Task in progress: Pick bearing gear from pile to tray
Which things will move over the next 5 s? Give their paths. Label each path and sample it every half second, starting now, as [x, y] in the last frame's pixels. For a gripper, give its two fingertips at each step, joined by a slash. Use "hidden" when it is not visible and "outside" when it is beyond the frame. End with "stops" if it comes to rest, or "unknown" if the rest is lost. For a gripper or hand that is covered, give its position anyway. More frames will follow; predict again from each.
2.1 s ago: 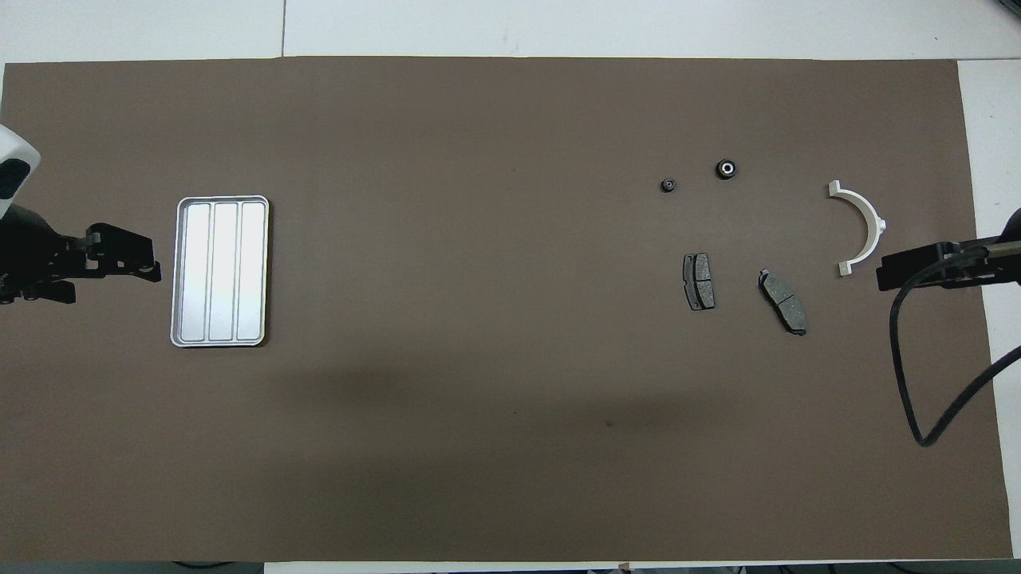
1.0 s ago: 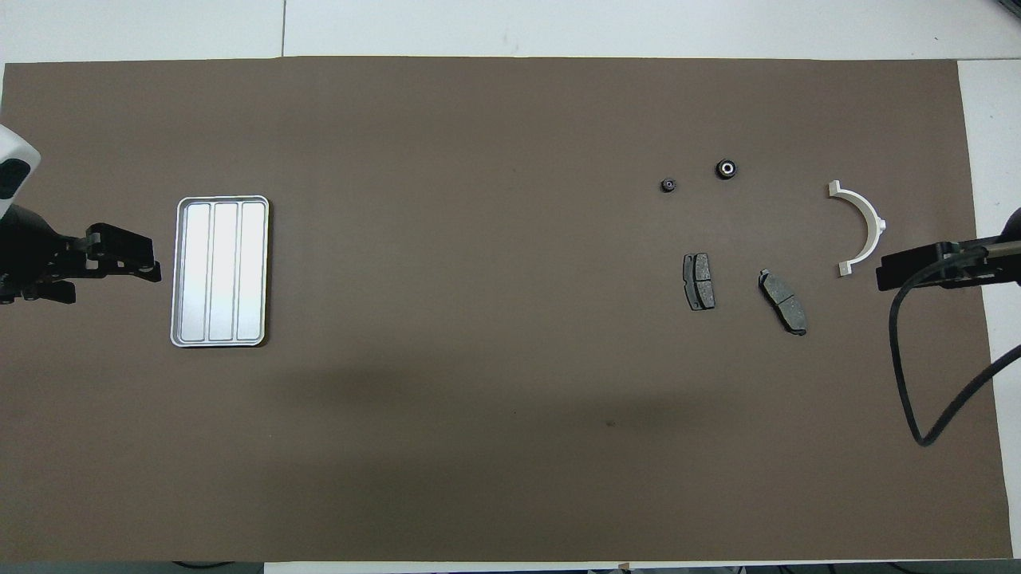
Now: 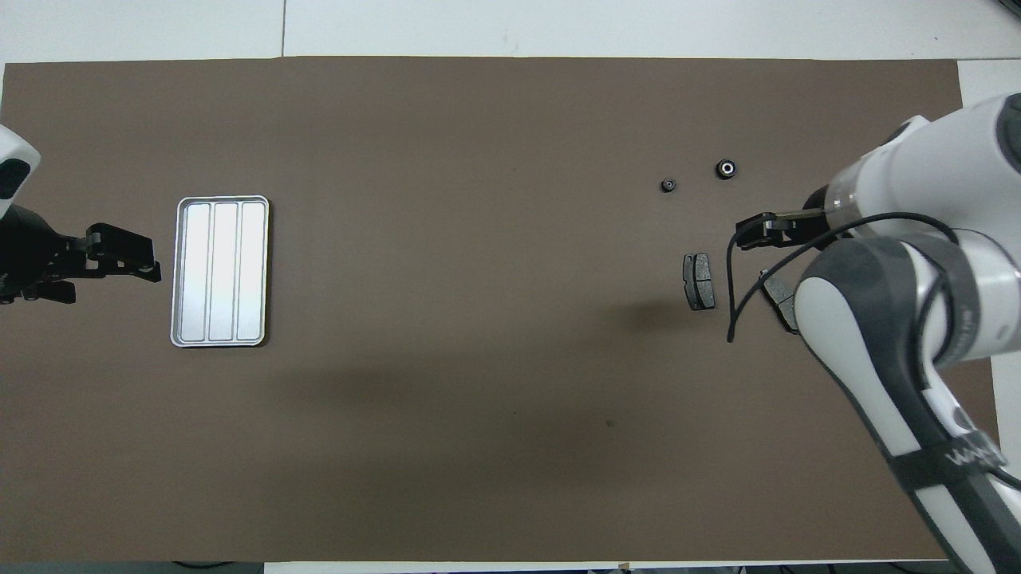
robot's right gripper: [817, 240]/[748, 242] [723, 215]/[664, 212] [706, 194]/[652, 192] [700, 187]/[647, 186] [695, 183]/[646, 182] [692, 183]/[649, 181] [674, 182]/[660, 181] [676, 184]/[661, 183] [570, 217]/[553, 213] [441, 278]/[425, 270] [423, 294]/[409, 288]

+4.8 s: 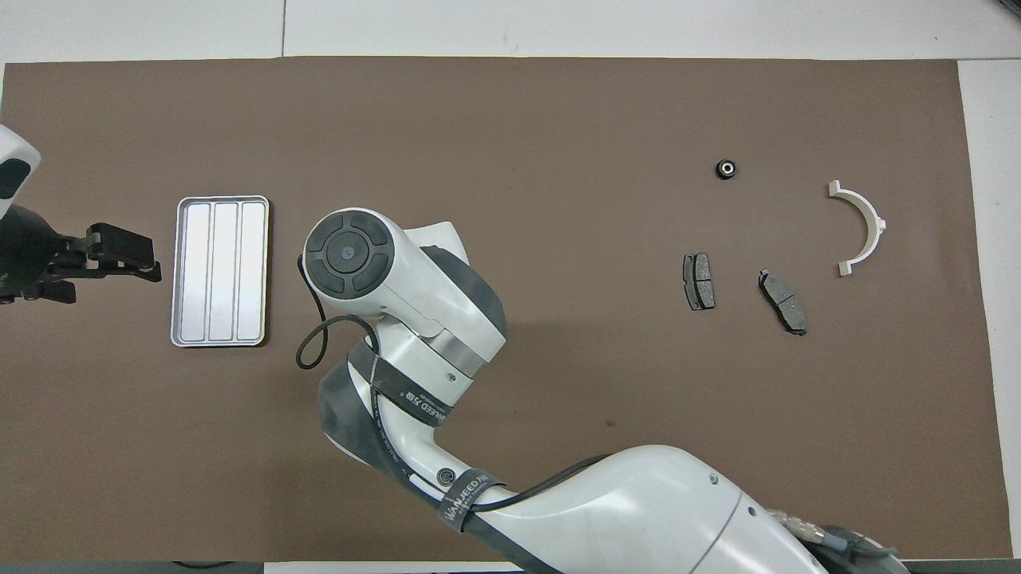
robot's left gripper: [150, 271]/[69, 292] [150, 271]/[69, 292] [150, 271]/[69, 292] [150, 271]/[69, 292] [150, 271]/[69, 292] [151, 268]/[70, 288] [237, 255]/[158, 262] [402, 269]/[334, 279] [449, 264]/[394, 285] [449, 264]/[402, 285] [443, 275]/[406, 291]
robot's right gripper: [417, 297]/[402, 291] [435, 292]/[422, 287] [438, 289]/[422, 282] [465, 296]/[415, 274] [542, 220]/[481, 203] [700, 152]/[633, 158] [785, 146]/[722, 151] [772, 161]/[716, 162] [755, 174]/[701, 175] stops

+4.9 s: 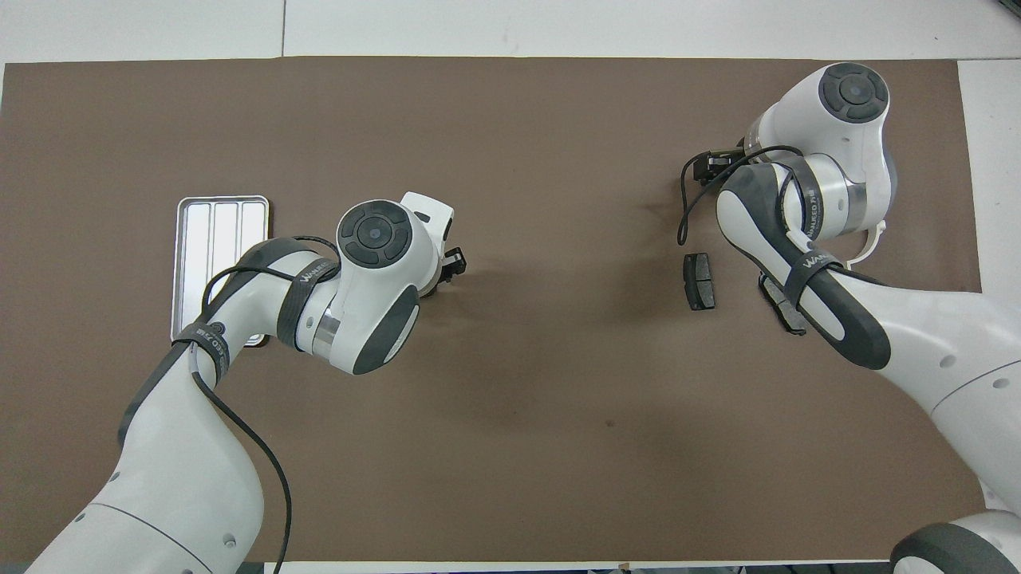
small black bearing gear: hidden hidden hidden hidden [220, 284] [216, 291] [217, 304] [220, 311] [220, 311] [220, 311] hidden
robot's left gripper: [443, 273]/[406, 290] [441, 279]/[410, 293] [429, 279]/[417, 285] [274, 258]/[258, 259] [228, 279]/[214, 277] [212, 296]/[198, 296] [219, 301]/[205, 302] [224, 306]/[208, 307] [245, 276]/[187, 282] [277, 261]/[220, 271] [400, 270]/[346, 289]
robot's right gripper: [753, 177]/[704, 178] [741, 172]/[715, 172] [739, 175]/[720, 175] [763, 177]/[738, 179] [660, 228]/[631, 226] [527, 283]/[502, 272] [486, 300]/[465, 290] [473, 302]/[455, 293] [479, 300]/[453, 288] [514, 259]/[464, 229] [561, 228]/[505, 201]

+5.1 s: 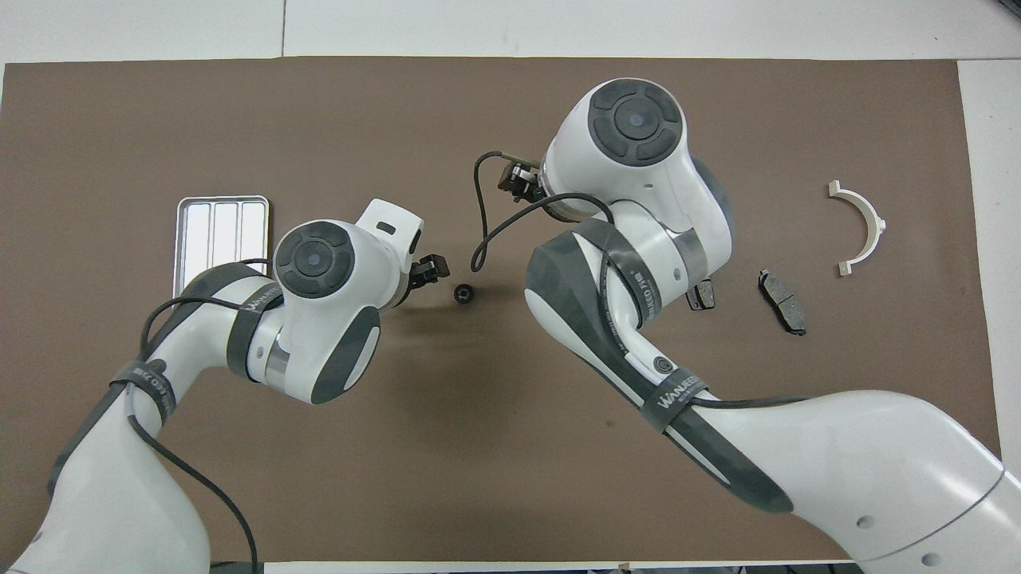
larger black bearing gear: [464, 293] hidden hidden hidden hidden hidden [240, 232] [223, 247] [223, 257] stops
robot's left gripper: [430, 273]/[376, 293] [477, 287]/[426, 309] [482, 280]/[439, 299] [482, 281]/[446, 297] [472, 284]/[451, 293] [377, 254]/[356, 260] [233, 235]/[210, 237] [221, 247]/[199, 249] [228, 254]/[206, 255] [230, 256]/[209, 257] [234, 240]/[184, 244]
robot's right gripper: [582, 220]/[523, 196] [701, 183]/[633, 180] [861, 177]/[783, 191] [941, 207]/[854, 223] [953, 238]/[865, 250] [962, 248]/[872, 257] [961, 248]/[873, 255] stops

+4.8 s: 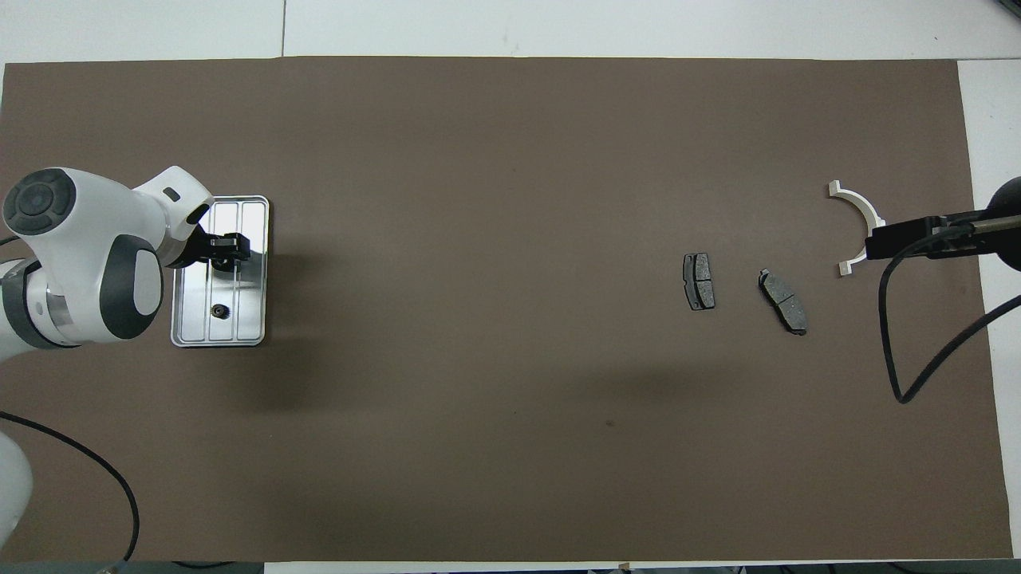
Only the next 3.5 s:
robot's left gripper: [239, 252]/[205, 254] [159, 222]/[88, 229] [107, 266]/[26, 275] [111, 268]/[30, 275] [110, 261]/[27, 268] [113, 259]/[29, 265] [121, 258]/[36, 262] [136, 259]/[51, 261]

